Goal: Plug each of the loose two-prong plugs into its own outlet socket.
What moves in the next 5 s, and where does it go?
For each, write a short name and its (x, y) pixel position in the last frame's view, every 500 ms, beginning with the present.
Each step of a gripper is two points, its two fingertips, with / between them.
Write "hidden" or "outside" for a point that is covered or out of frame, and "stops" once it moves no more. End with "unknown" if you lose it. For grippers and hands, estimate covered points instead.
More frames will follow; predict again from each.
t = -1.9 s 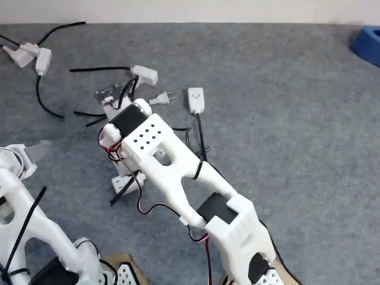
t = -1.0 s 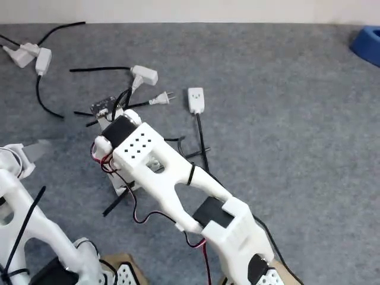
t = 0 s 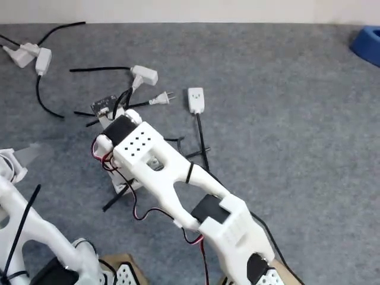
white multi-outlet socket with black cord: (128, 182) (128, 181) (127, 180) (126, 177) (125, 172) (124, 167) stops
left gripper: (40, 145)/(8, 158) (39, 146)/(7, 159) (38, 147)/(6, 160) (37, 148)/(6, 160) (37, 148)/(6, 160) (36, 148)/(5, 160) (36, 150)/(5, 162) (40, 155)/(7, 165) (49, 167)/(13, 171) (53, 174)/(17, 176) (54, 176)/(18, 177)
right gripper: (140, 175)/(146, 168) (137, 174)/(144, 167) (135, 172)/(142, 166) (136, 172)/(143, 166) (141, 173)/(148, 167) (145, 175)/(153, 167) (150, 175)/(159, 165) (156, 182)/(169, 169) (167, 186)/(182, 172) (169, 180)/(180, 167) (158, 181)/(165, 166)

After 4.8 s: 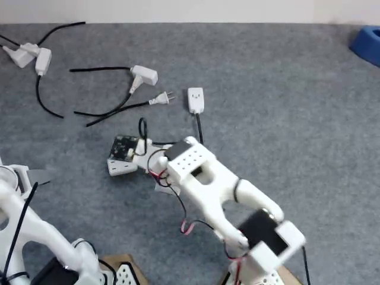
left gripper: (54, 175)/(18, 177) (55, 177)/(18, 178) (55, 179)/(18, 179) (67, 142)/(25, 149) (117, 157)/(69, 166) (135, 171)/(86, 179) (136, 173)/(88, 181) (136, 175)/(89, 182) (131, 174)/(84, 182) (102, 173)/(62, 188) (86, 179)/(51, 198)
right gripper: (159, 181)/(167, 166) (156, 180)/(162, 167) (153, 179)/(157, 169) (163, 174)/(169, 167) (165, 174)/(172, 168) (154, 182)/(161, 176) (146, 183)/(153, 177) (146, 177)/(154, 171) (157, 170)/(164, 164) (149, 167)/(156, 161) (132, 162)/(140, 156)

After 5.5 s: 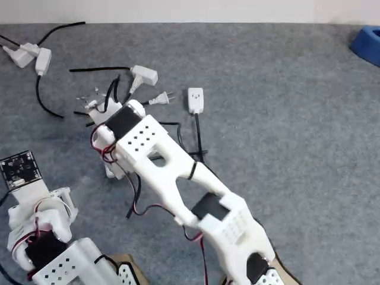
white two-prong plug with black cord: hidden hidden hidden (149, 150) (159, 160) (159, 161) (159, 164) (153, 148) hidden hidden hidden
left gripper: (86, 179)/(51, 198) (86, 179)/(51, 198) (91, 167)/(49, 184) (104, 154)/(56, 168) (140, 146)/(94, 146) (149, 152)/(107, 150) (147, 162)/(110, 156) (114, 143)/(72, 147) (87, 162)/(50, 167) (66, 170)/(33, 180) (45, 178)/(15, 193)
right gripper: (132, 162)/(140, 156) (133, 160)/(140, 154) (142, 157)/(149, 151) (152, 158)/(159, 152) (162, 169)/(168, 163) (162, 169)/(168, 163) (161, 172)/(167, 166) (154, 156)/(161, 150) (138, 151)/(145, 145) (134, 154)/(141, 148) (130, 156)/(137, 150)

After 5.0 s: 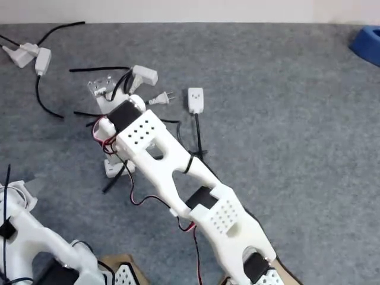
left gripper: (45, 178)/(15, 193) (45, 178)/(15, 193) (43, 177)/(13, 193) (42, 177)/(13, 194) (42, 178)/(12, 194) (42, 178)/(12, 194) (42, 177)/(12, 194) (43, 176)/(13, 194) (52, 175)/(20, 189) (74, 154)/(39, 163) (91, 159)/(59, 158)
right gripper: (130, 156)/(137, 150) (129, 158)/(136, 152) (129, 162)/(136, 156) (131, 162)/(138, 156) (133, 166)/(141, 160) (143, 170)/(150, 164) (132, 190)/(140, 184) (137, 200)/(148, 189) (146, 194)/(163, 182) (167, 188)/(185, 179) (187, 185)/(205, 179)

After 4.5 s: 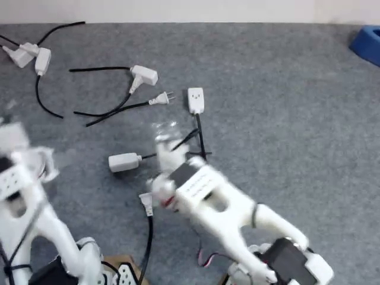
white multi-outlet socket with black cord: (125, 162) (125, 162) (125, 162) (125, 162) (125, 162) (124, 146) (124, 144) (124, 144) (124, 145) (123, 151) (123, 153)
left gripper: (74, 154)/(39, 163) (91, 159)/(59, 158) (107, 164)/(80, 154) (122, 169)/(100, 150) (126, 169)/(105, 150) (127, 163)/(112, 142) (127, 152)/(109, 133) (131, 142)/(114, 125) (133, 135)/(117, 120) (121, 142)/(104, 126) (107, 142)/(86, 128)
right gripper: (167, 188)/(185, 179) (187, 185)/(205, 179) (206, 183)/(225, 178) (222, 182)/(241, 178) (222, 182)/(241, 178) (222, 182)/(241, 178) (222, 182)/(241, 178) (222, 182)/(241, 178) (222, 182)/(241, 178) (222, 182)/(241, 178) (218, 184)/(237, 180)

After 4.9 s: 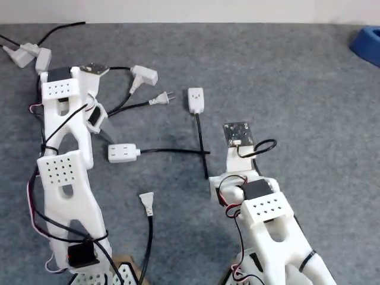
left gripper: (115, 144)/(96, 128) (72, 134)/(46, 129) (43, 128)/(14, 130) (37, 128)/(7, 132) (30, 132)/(1, 137) (21, 132)/(0, 140) (15, 132)/(0, 141) (10, 132)/(0, 142) (7, 134)/(0, 144) (7, 139)/(0, 148) (26, 136)/(8, 144)
right gripper: (222, 182)/(241, 178) (199, 195)/(218, 189) (172, 200)/(191, 194) (146, 199)/(165, 195) (138, 209)/(156, 202) (136, 209)/(154, 201) (137, 207)/(152, 200) (138, 206)/(150, 201) (137, 209)/(147, 203) (149, 199)/(157, 192) (143, 182)/(151, 176)

